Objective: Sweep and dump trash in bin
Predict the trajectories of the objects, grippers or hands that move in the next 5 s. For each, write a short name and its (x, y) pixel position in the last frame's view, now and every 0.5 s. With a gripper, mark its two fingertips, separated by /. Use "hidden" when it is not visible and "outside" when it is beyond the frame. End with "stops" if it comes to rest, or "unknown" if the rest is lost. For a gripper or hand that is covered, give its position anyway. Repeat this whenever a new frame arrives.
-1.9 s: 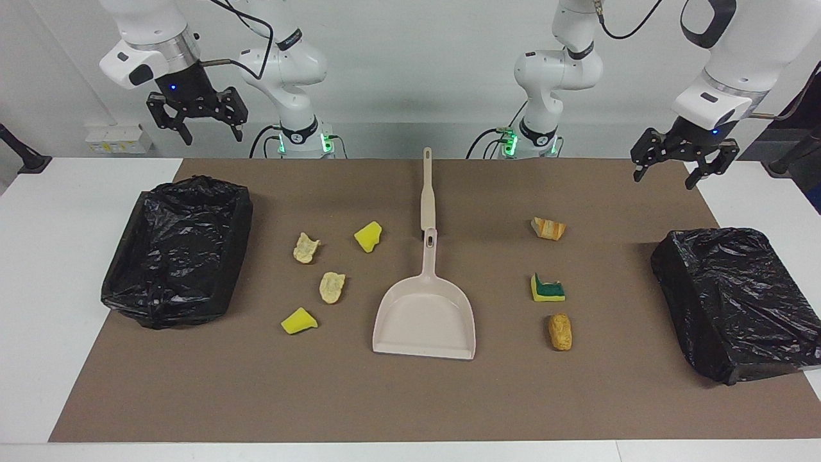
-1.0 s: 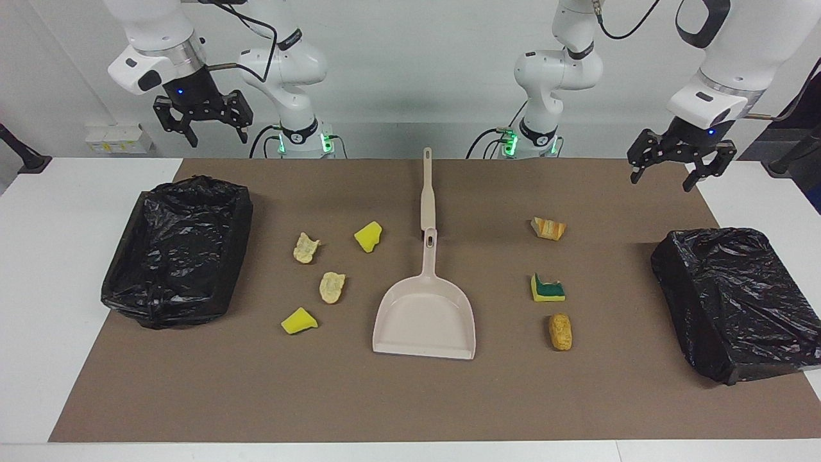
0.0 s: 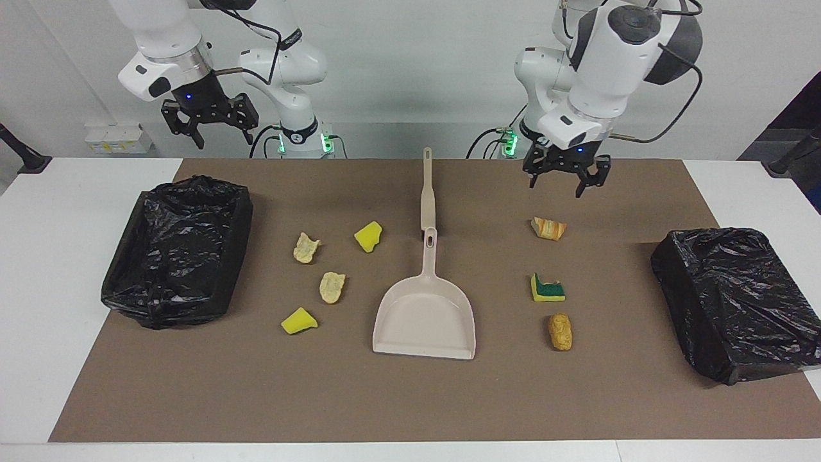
beige hand brush: (427, 195) (427, 195) (427, 195) (427, 195) hidden hidden hidden hidden (494, 201) (534, 216) (586, 224)
robot's left gripper: (536, 186)/(578, 194) (476, 163)/(515, 171) (445, 131)/(481, 140) (418, 137)/(449, 144) (412, 171)/(442, 178) (419, 173)/(433, 176) (426, 168)/(434, 169) (444, 164)/(453, 165) (488, 163)/(498, 164) (554, 187)/(564, 186) (570, 180)/(578, 177)
robot's right gripper: (204, 146)/(249, 142) (237, 171)/(281, 170) (324, 214)/(363, 216) (389, 226)/(425, 231) (411, 240)/(445, 245) (413, 243)/(447, 248) (414, 250)/(445, 253) (414, 256)/(442, 257) (421, 258)/(433, 259) (419, 260)/(430, 261) (410, 252)/(421, 251)

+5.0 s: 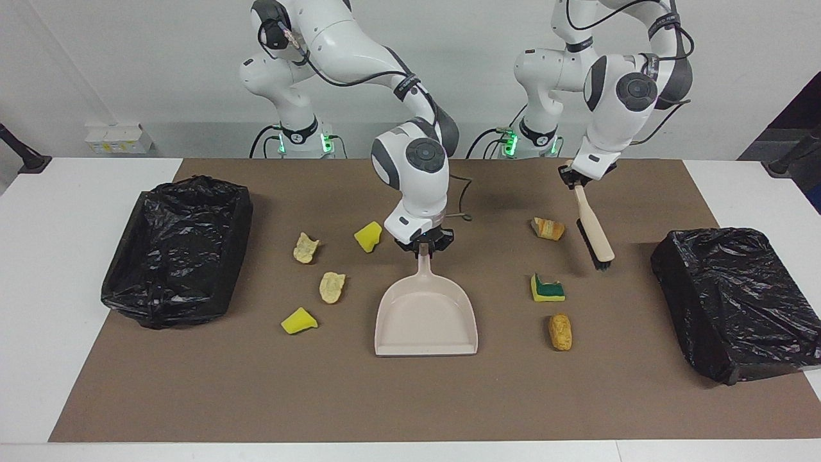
beige dustpan: (426, 307) (446, 280) (454, 259) (446, 248) stops
beige hand brush: (590, 225) (572, 222) (563, 233) (568, 250) (562, 233) (540, 214) (539, 242) (540, 269) (558, 296) (589, 338) (587, 355)
striped croissant piece: (548, 228) (547, 230) (544, 234) (540, 240) (539, 239) (539, 244) (537, 274) (536, 299) stops
green and yellow sponge: (548, 289) (548, 289) (548, 289) (548, 289) (548, 289) (548, 292) (548, 310) (548, 325) stops
golden bread roll: (561, 332) (561, 332) (561, 332) (561, 332) (561, 332) (561, 334) (562, 343) stops
robot's left gripper: (569, 179)/(577, 175) (538, 192)/(544, 186) (528, 217)/(533, 211) (539, 228)/(546, 223) (531, 202)/(538, 195) (502, 201)/(507, 195) (503, 239)/(510, 233) (510, 244)/(519, 240) (559, 274)/(570, 274) (609, 315)/(621, 320) (606, 324)/(617, 331)
robot's right gripper: (409, 251)/(421, 250) (417, 234)/(425, 228) (399, 244)/(403, 235) (397, 240)/(398, 230) (392, 243)/(393, 233) stops

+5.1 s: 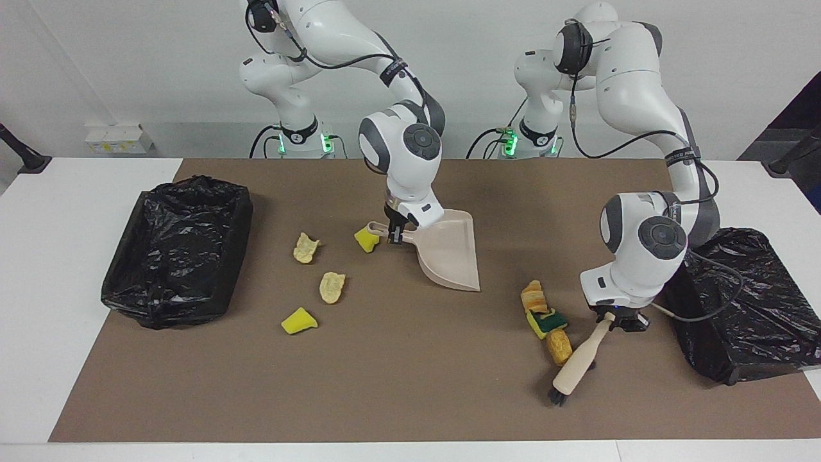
beige dustpan: (441, 246) (441, 246) (441, 246) (441, 246) (441, 246) (439, 248) (428, 254) (414, 255) (384, 250) (237, 223) (139, 224)
beige hand brush: (584, 355) (559, 303) (524, 265) (493, 231) (487, 214) (511, 219) (525, 228) (521, 229) (501, 223) (439, 187) (434, 178)
striped croissant piece: (534, 298) (520, 273) (504, 259) (475, 241) (449, 230) (448, 231) (440, 237) (429, 236) (404, 231) (262, 203) (171, 206)
green and yellow sponge: (546, 323) (511, 293) (485, 265) (456, 253) (432, 245) (431, 246) (421, 251) (409, 250) (380, 245) (236, 218) (140, 217)
golden bread roll: (559, 346) (525, 311) (492, 290) (471, 278) (463, 277) (461, 279) (448, 288) (433, 290) (401, 286) (241, 259) (140, 256)
robot's left gripper: (602, 322)/(613, 328) (582, 270)/(592, 277) (546, 230)/(555, 235) (501, 202)/(510, 205) (500, 180)/(509, 183) (524, 189)/(534, 190) (520, 194)/(530, 194) (507, 193)/(517, 193) (468, 177)/(477, 177) (430, 157)/(438, 156) (423, 151)/(431, 151)
robot's right gripper: (391, 243)/(392, 233) (391, 243)/(392, 233) (391, 243)/(392, 233) (390, 244)/(391, 234) (390, 244)/(391, 234) (388, 245)/(389, 235) (378, 248)/(380, 238) (348, 243)/(351, 232) (276, 229)/(282, 218) (171, 210)/(178, 198) (59, 200)/(69, 190)

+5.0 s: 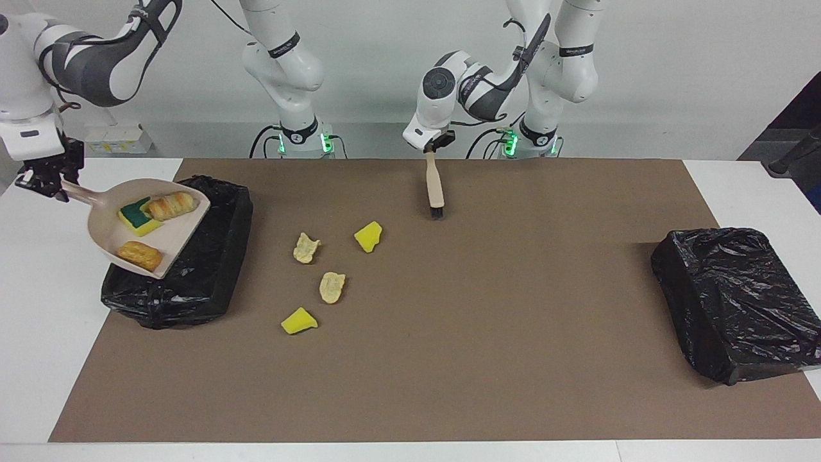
beige dustpan: (140, 223) (128, 227) (138, 225) (141, 209) (156, 192) (240, 225) (327, 256) (391, 269) (419, 272) (446, 282) (443, 288)
striped croissant piece: (171, 205) (171, 213) (209, 224) (216, 233) (217, 234) hidden (217, 234) stops
green and yellow sponge: (140, 217) (142, 224) (190, 235) (207, 236) (207, 237) hidden (207, 237) stops
golden bread roll: (140, 255) (142, 262) (159, 260) (200, 262) (192, 267) stops
robot's left gripper: (423, 152)/(432, 151) (422, 149)/(430, 149) (417, 150)/(434, 149) (428, 168)/(460, 166) (514, 185)/(554, 186) (621, 178)/(666, 179) (639, 182)/(688, 189) (643, 175)/(692, 182) stops
robot's right gripper: (65, 200)/(75, 190) (49, 206)/(56, 195) (67, 208)/(73, 197) (66, 195)/(71, 183) (71, 155)/(79, 144) (175, 178)/(188, 171) (292, 198)/(305, 194) (376, 214)/(388, 212) (423, 229)/(434, 228) (434, 232)/(445, 231) (431, 239)/(443, 238)

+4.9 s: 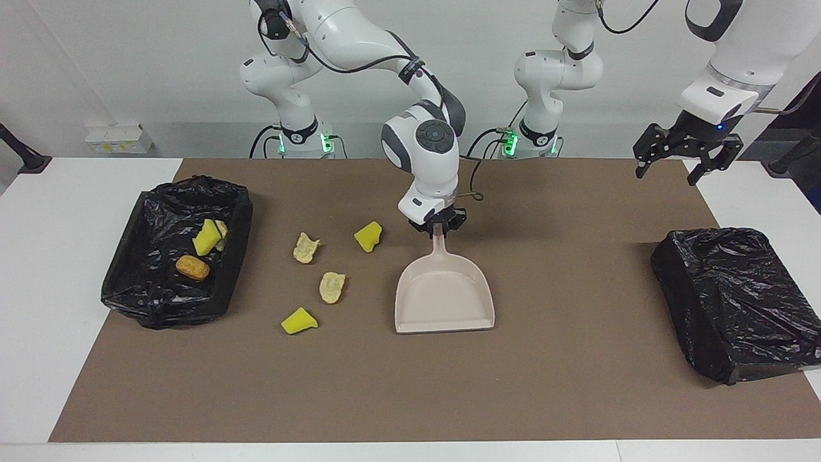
beige hand brush: hidden hidden hidden (431, 176) (431, 176) (431, 176) (431, 176) (431, 176) (430, 176) (413, 176) (376, 177)
robot's left gripper: (643, 175)/(691, 181) (643, 175)/(691, 181) (643, 175)/(691, 180) (642, 175)/(690, 181) (638, 176)/(686, 182) (626, 178)/(673, 184) (620, 181)/(667, 187) (549, 205)/(594, 211) (451, 231)/(490, 235) (427, 234)/(464, 238) (427, 238)/(462, 241)
robot's right gripper: (432, 238)/(443, 237) (427, 243)/(439, 242) (420, 238)/(454, 236) (388, 190)/(427, 186) (407, 151)/(440, 146) (407, 145)/(437, 142) (413, 147)/(442, 145) (419, 146)/(434, 145) (422, 147)/(430, 147) (393, 140)/(402, 139) (345, 147)/(354, 147)

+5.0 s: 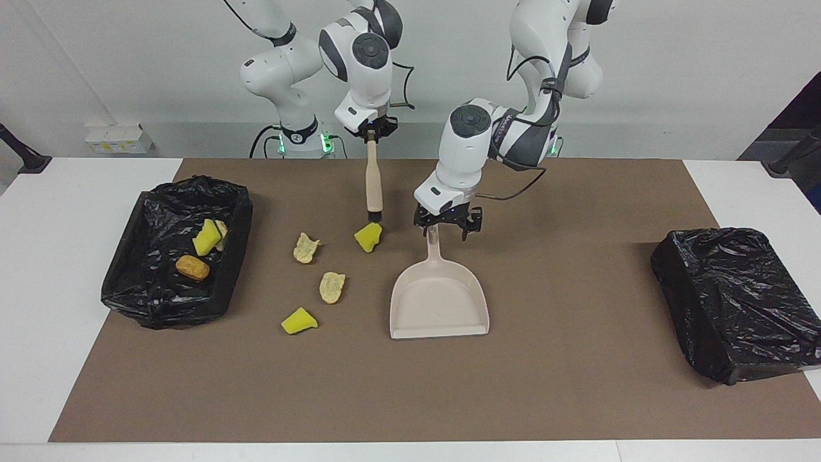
beige dustpan: (439, 293) (439, 293) (439, 293) (439, 293) (433, 293) (443, 297) (454, 290) (458, 272) (455, 259) (448, 247) (448, 244)
beige hand brush: (373, 177) (301, 205) (257, 235) (244, 270) (247, 286) (265, 297) (296, 286) (324, 258) (332, 247) (309, 232) (359, 231)
yellow sponge piece: (299, 321) (299, 321) (299, 321) (299, 321) (299, 321) (299, 321) (317, 313) (333, 326) stops
pale crumpled chip: (332, 286) (332, 286) (332, 286) (332, 286) (332, 286) (332, 286) (335, 284) (345, 277) (355, 271) (354, 270) (372, 271)
robot's left gripper: (427, 238)/(461, 241) (422, 236)/(455, 240) (420, 239)/(453, 242) (424, 245)/(443, 247) (429, 246)/(440, 248) (456, 247)/(468, 250) (495, 251)/(504, 258) (501, 243)/(507, 253) (494, 232)/(498, 242) stops
robot's right gripper: (341, 148)/(351, 148) (276, 177)/(286, 177) (242, 210)/(253, 211) (221, 234)/(233, 232) (223, 246)/(235, 245) (248, 259)/(259, 257) (277, 241)/(287, 239) (312, 216)/(321, 215) (319, 195)/(329, 195) (318, 194)/(327, 195) (373, 195)/(382, 194)

